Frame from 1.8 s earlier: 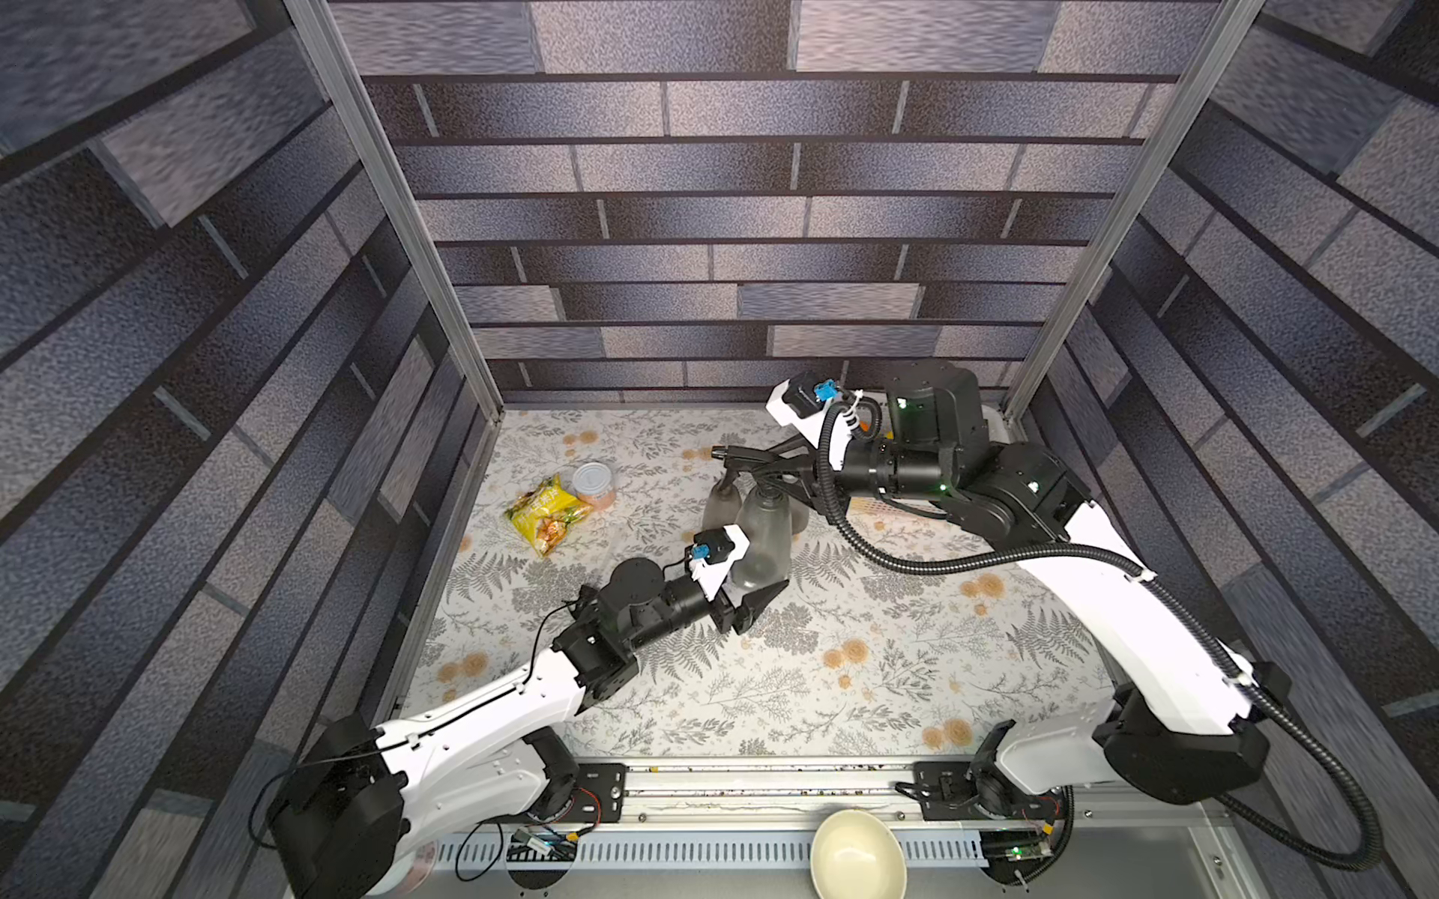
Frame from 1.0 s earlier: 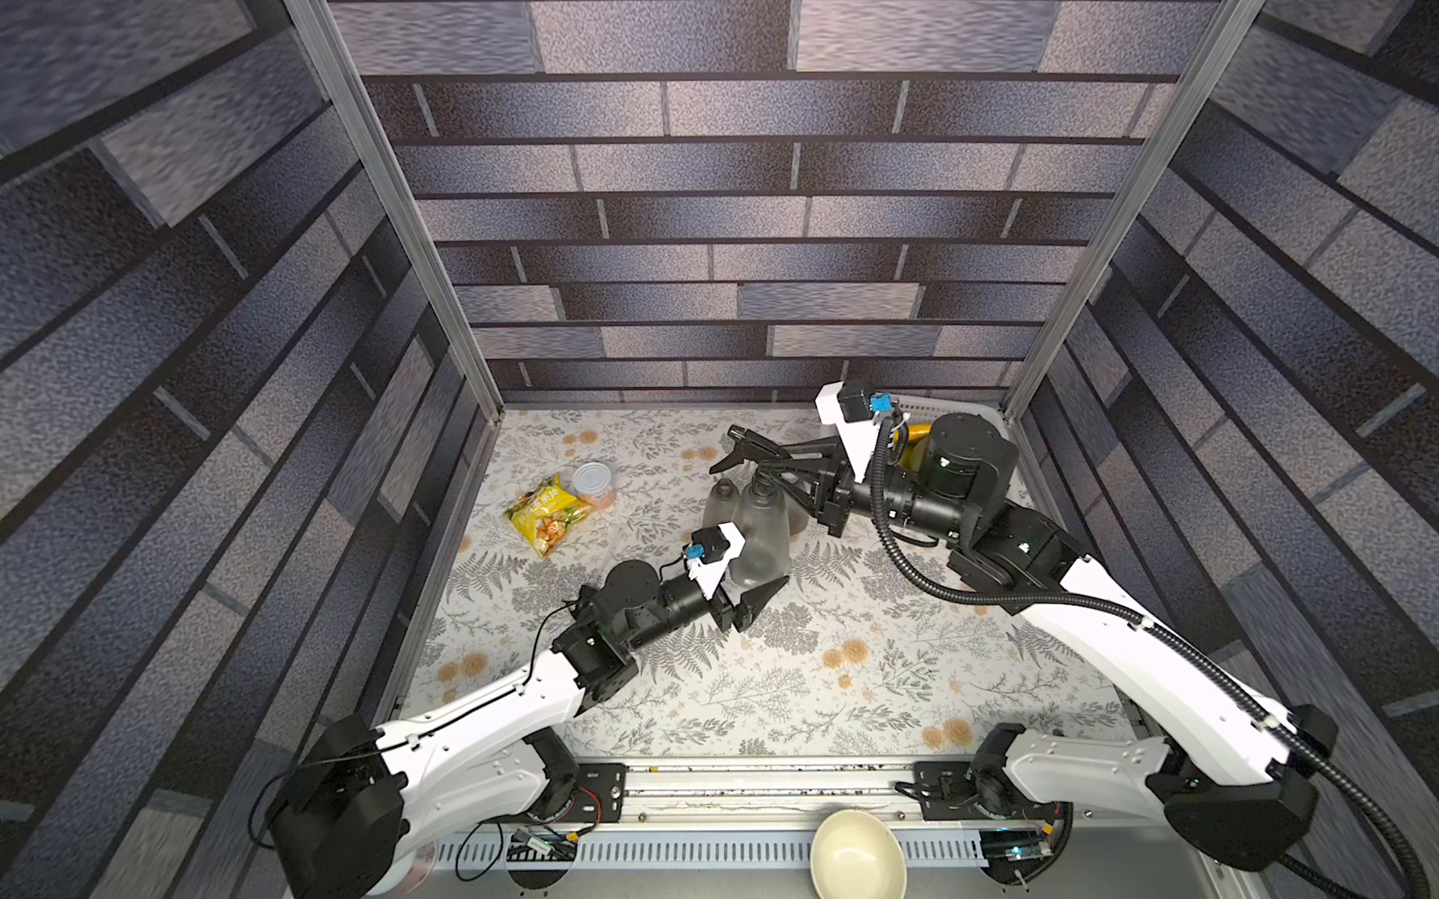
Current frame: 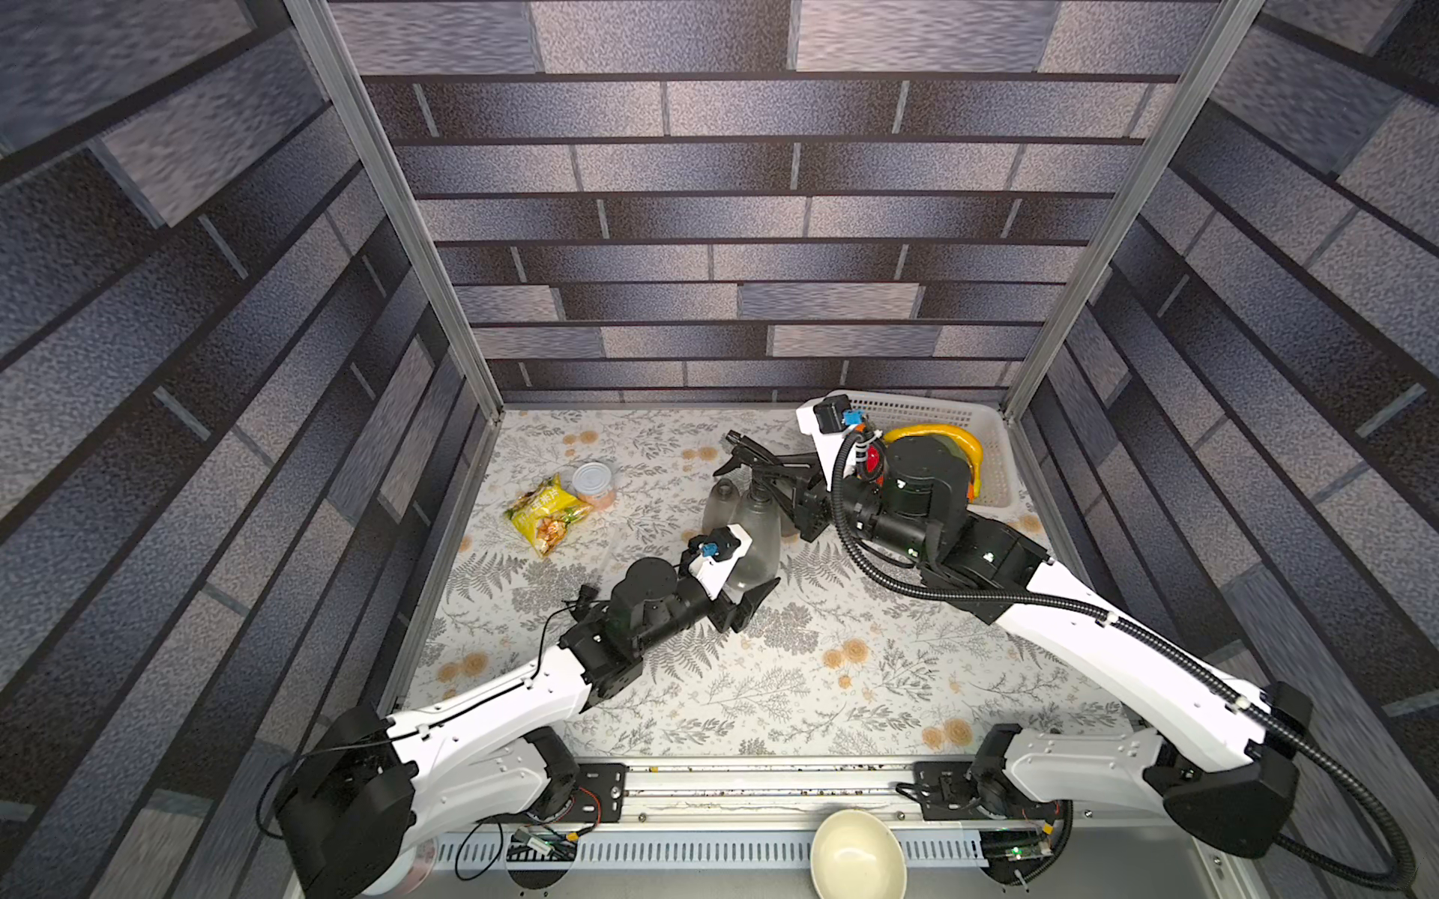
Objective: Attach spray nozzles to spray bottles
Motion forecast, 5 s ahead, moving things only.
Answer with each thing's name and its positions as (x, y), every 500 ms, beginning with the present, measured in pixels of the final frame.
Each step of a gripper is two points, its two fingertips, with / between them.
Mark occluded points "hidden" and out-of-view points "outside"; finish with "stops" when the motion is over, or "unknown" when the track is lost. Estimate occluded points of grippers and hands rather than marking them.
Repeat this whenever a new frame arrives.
black trigger spray nozzle: (751, 456) (746, 440) (740, 431) (734, 432) (736, 449) (740, 454) (734, 455) (732, 455) (734, 453) (743, 451) (755, 450)
robot's left gripper: (741, 538)/(776, 577) (731, 523)/(771, 558) (728, 509)/(771, 541) (730, 509)/(772, 543) (736, 510)/(777, 548) (738, 519)/(777, 559) (738, 515)/(777, 556) (740, 515)/(779, 556) (741, 516)/(780, 557) (741, 516)/(780, 558) (750, 524)/(786, 568)
robot's right gripper: (753, 474)/(762, 467) (744, 453)/(758, 451) (745, 438)/(760, 438) (725, 438)/(745, 434) (731, 444)/(748, 438) (736, 472)/(758, 460) (740, 483)/(772, 461) (733, 477)/(771, 447) (732, 473)/(755, 452) (736, 468)/(752, 454) (748, 474)/(762, 462)

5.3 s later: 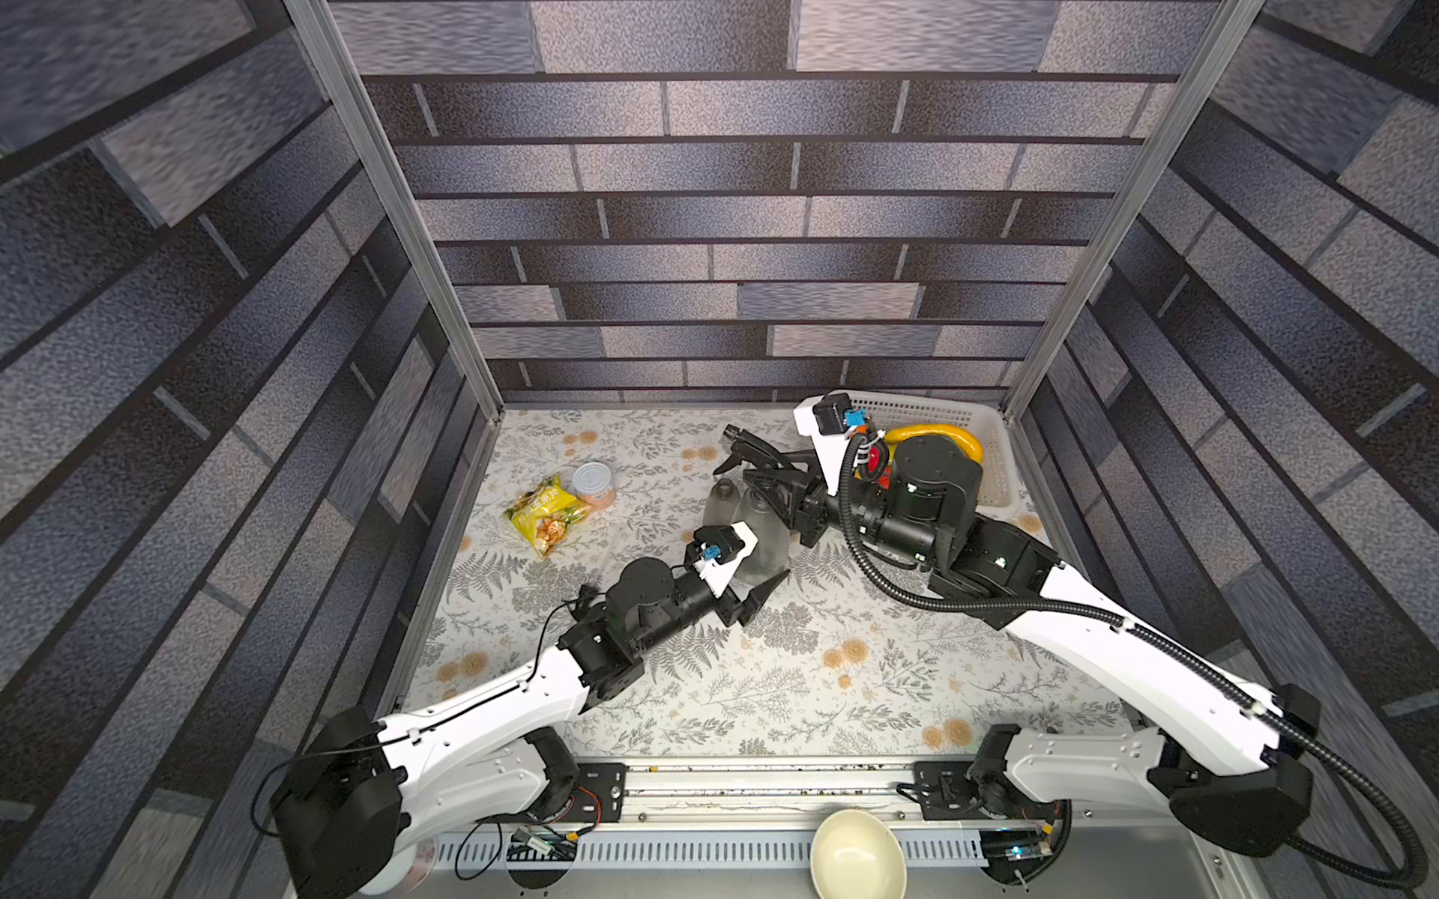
translucent grey spray bottle: (762, 533) (761, 537) (755, 537) (752, 533) (744, 510) (740, 507) (736, 504) stops
black trigger spray nozzle: (755, 452) (757, 461) (752, 463) (749, 454) (749, 423) (745, 420) (741, 418) (746, 423) (754, 427) stops
robot's left gripper: (749, 525)/(785, 569) (750, 533)/(784, 576) (744, 541)/(777, 583) (738, 536)/(773, 577) (731, 508)/(772, 543) (726, 500)/(770, 530) stops
robot's right gripper: (744, 477)/(757, 464) (745, 484)/(756, 469) (744, 491)/(756, 477) (742, 486)/(755, 474) (737, 446)/(757, 443) (733, 433)/(755, 432) (730, 435)/(753, 433) (723, 444)/(755, 436) (714, 476)/(759, 459) (760, 522)/(801, 499) (794, 506)/(831, 469)

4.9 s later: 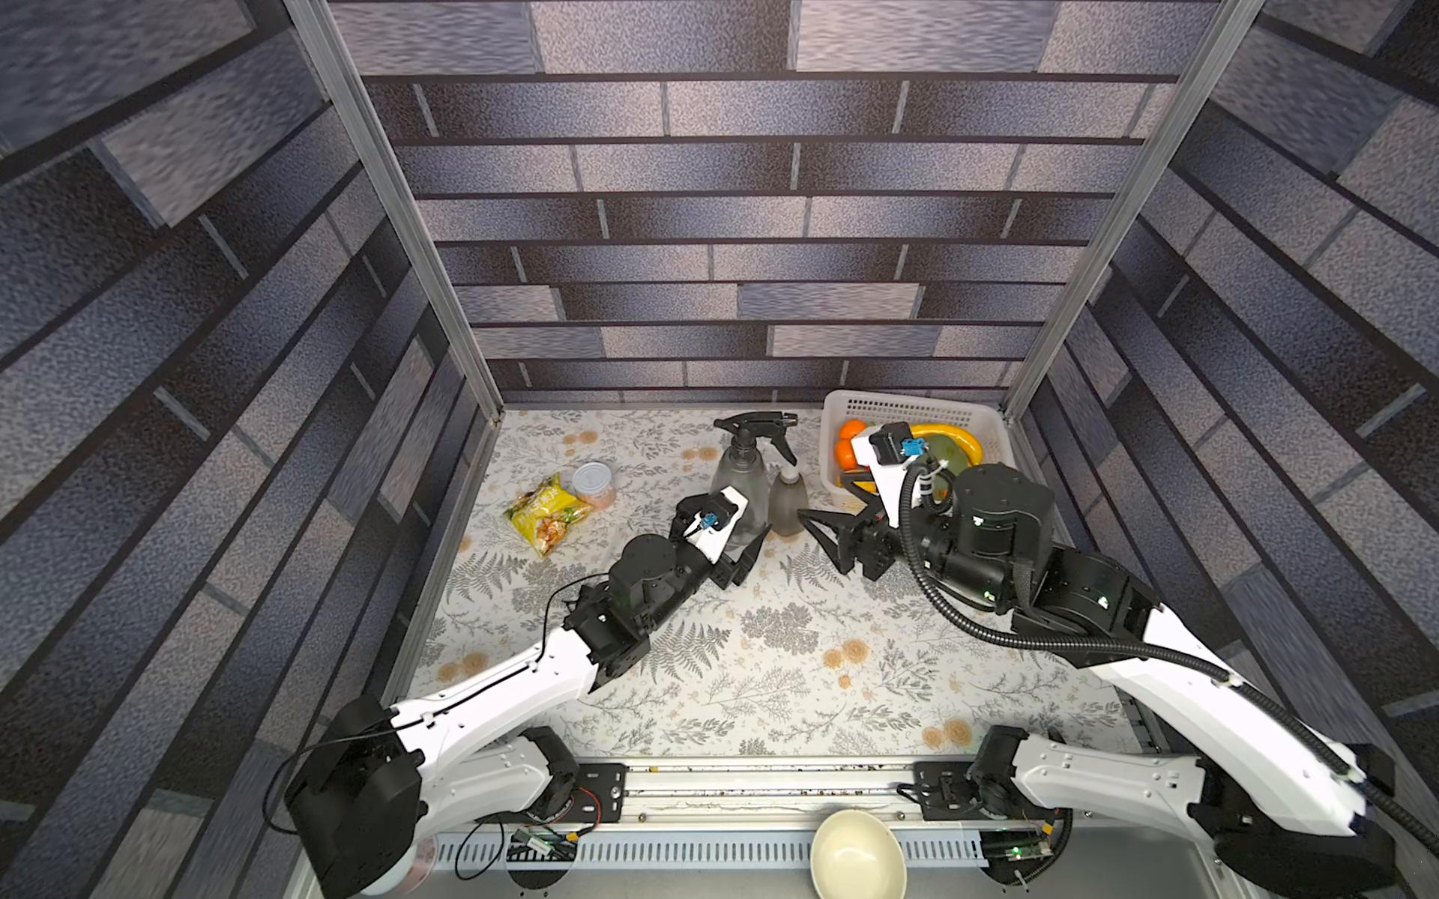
translucent grey spray bottle: (737, 492) (749, 501) (751, 506) (751, 508) (742, 503) (734, 497) (731, 490) (737, 490) (758, 520) stops
robot's left gripper: (727, 492)/(769, 527) (737, 498)/(776, 538) (739, 501)/(777, 541) (737, 506)/(775, 546) (734, 499)/(775, 534) (736, 491)/(779, 525) (726, 485)/(770, 518) (728, 489)/(768, 525) (753, 511)/(787, 556) stops
robot's right gripper: (800, 511)/(841, 478) (748, 469)/(771, 437) (741, 456)/(752, 442) (744, 461)/(755, 448) (736, 445)/(757, 440) (733, 442)/(764, 438) (714, 467)/(763, 452) (790, 495)/(821, 474) (773, 485)/(791, 460) (760, 471)/(777, 451) (744, 474)/(765, 457)

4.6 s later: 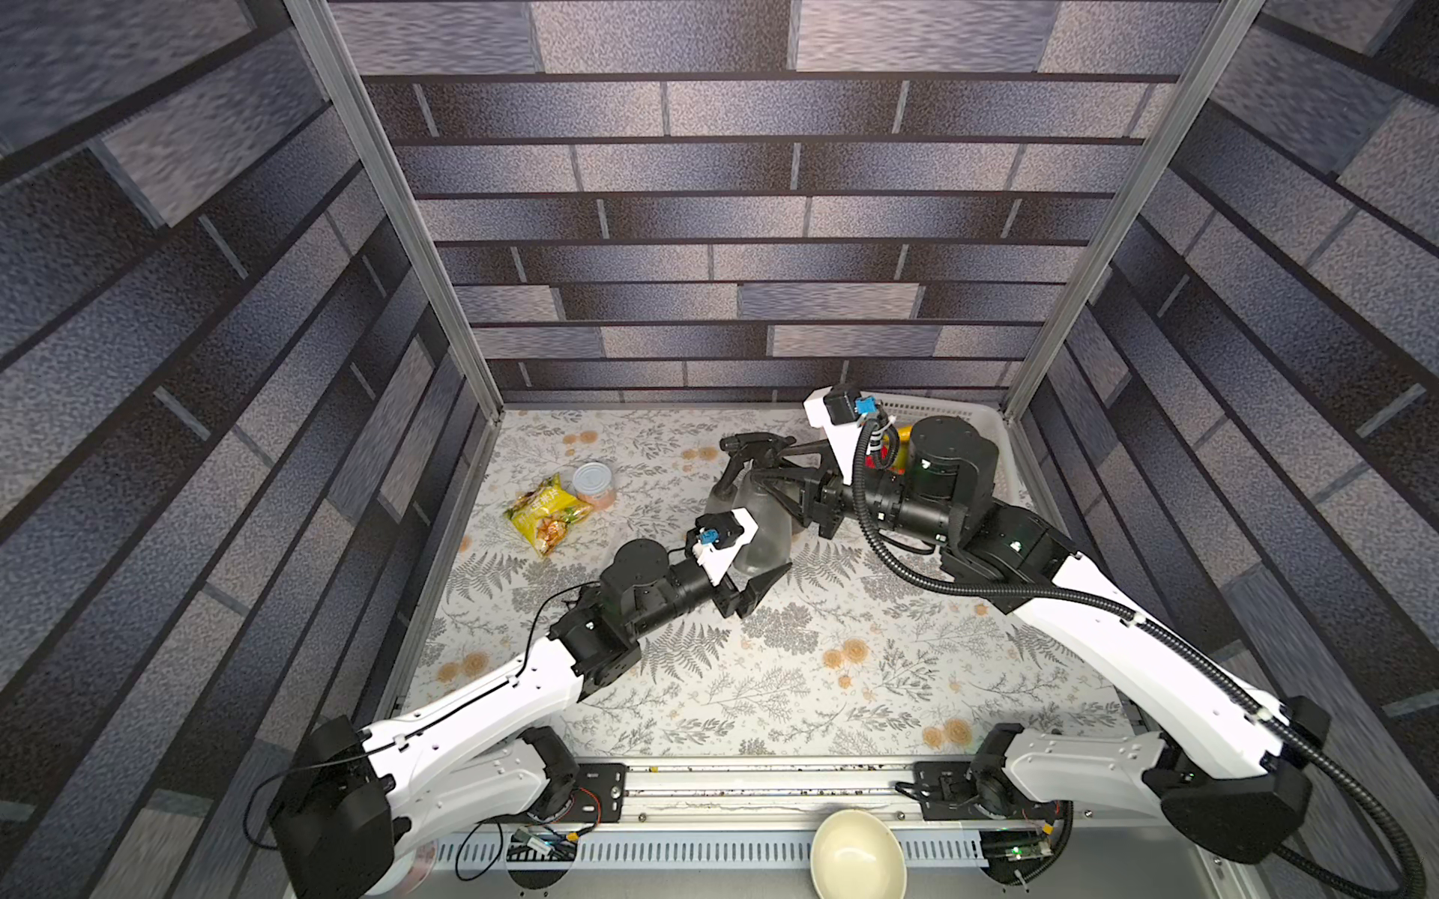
robot's right gripper: (757, 472)/(773, 453) (742, 478)/(769, 456) (785, 507)/(808, 481) (773, 487)/(796, 462) (758, 477)/(781, 456) (763, 488)/(788, 464) (772, 480)/(787, 460) (763, 477)/(774, 462) (756, 474)/(766, 462) (748, 472)/(764, 462) (735, 487)/(767, 464)

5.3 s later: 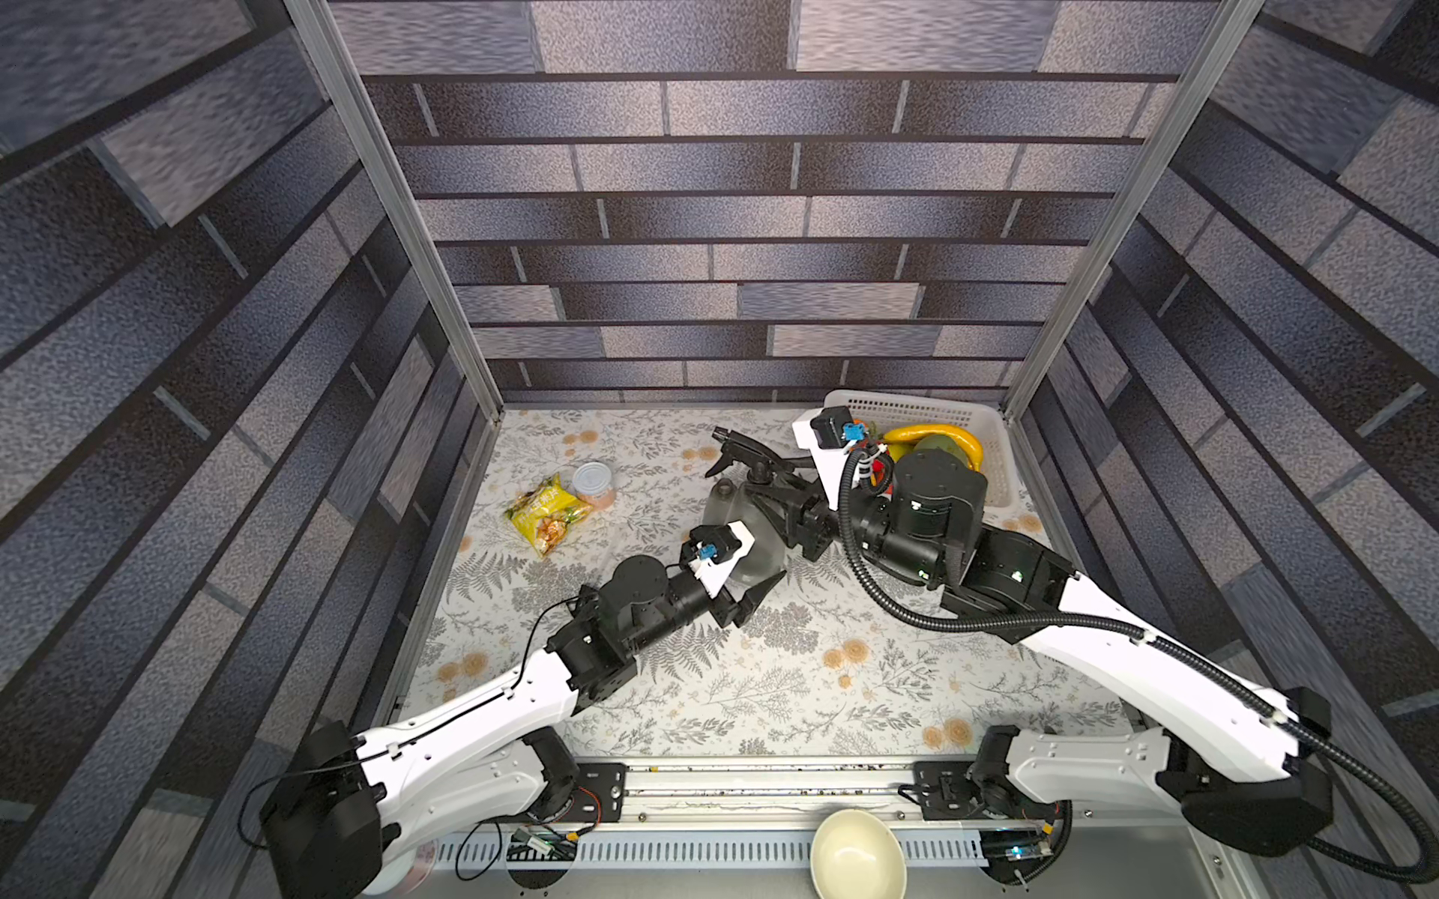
translucent grey spray bottle: (758, 533) (756, 534) (749, 530) (713, 490) (649, 475) (642, 477) (654, 472) stops
black trigger spray nozzle: (744, 454) (744, 454) (743, 447) (708, 414) (633, 422) (625, 435) (643, 423) stops
robot's left gripper: (749, 529)/(784, 574) (750, 529)/(784, 575) (740, 521)/(784, 576) (662, 529)/(720, 565) (544, 526)/(617, 525) (532, 534)/(605, 530) (540, 535)/(611, 531) (547, 535)/(617, 533) (545, 535)/(615, 533) (512, 535)/(583, 526) (496, 534)/(569, 521)
robot's right gripper: (748, 486)/(773, 463) (740, 486)/(757, 470) (738, 487)/(752, 473) (703, 428)/(720, 415) (631, 444)/(646, 434) (626, 448)/(641, 440) (638, 439)/(653, 433) (634, 453)/(662, 441) (630, 461)/(664, 443) (614, 531)/(642, 502) (571, 621)/(599, 590)

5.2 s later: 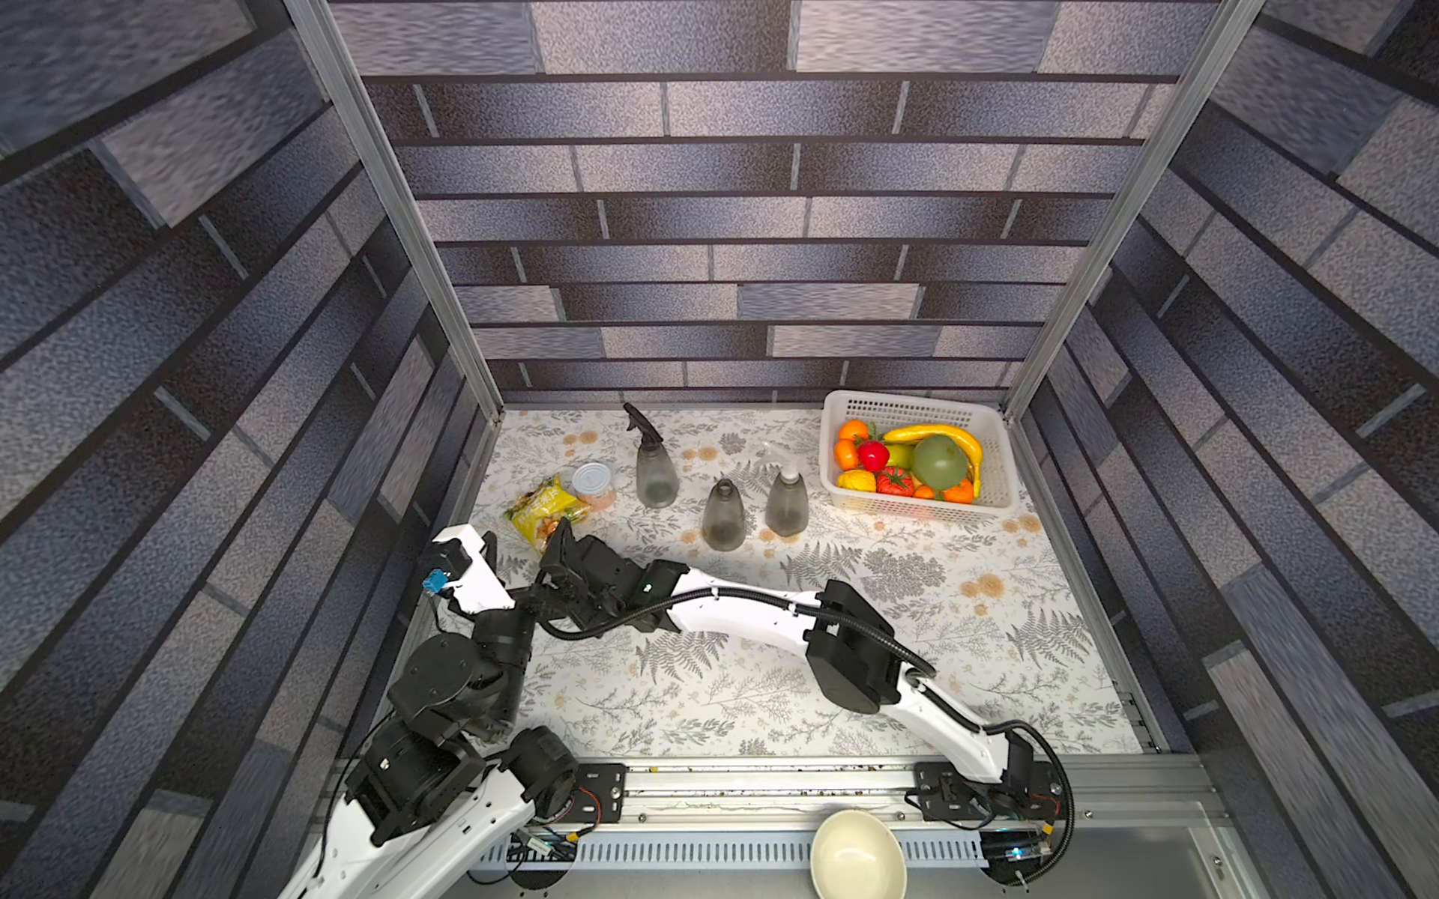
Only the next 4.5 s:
robot's left gripper: (497, 534)/(570, 522) (509, 532)/(580, 522) (523, 530)/(593, 523) (530, 540)/(597, 529) (523, 567)/(579, 538) (550, 578)/(593, 545) (563, 568)/(604, 538) (568, 564)/(609, 535) stops
robot's right gripper: (566, 593)/(595, 566) (599, 555)/(609, 547) (635, 586)/(643, 579) (642, 596)/(653, 585) (673, 534)/(708, 506) (693, 486)/(734, 465) (688, 497)/(731, 477) (696, 510)/(736, 491) (697, 509)/(729, 494) (700, 513)/(729, 499)

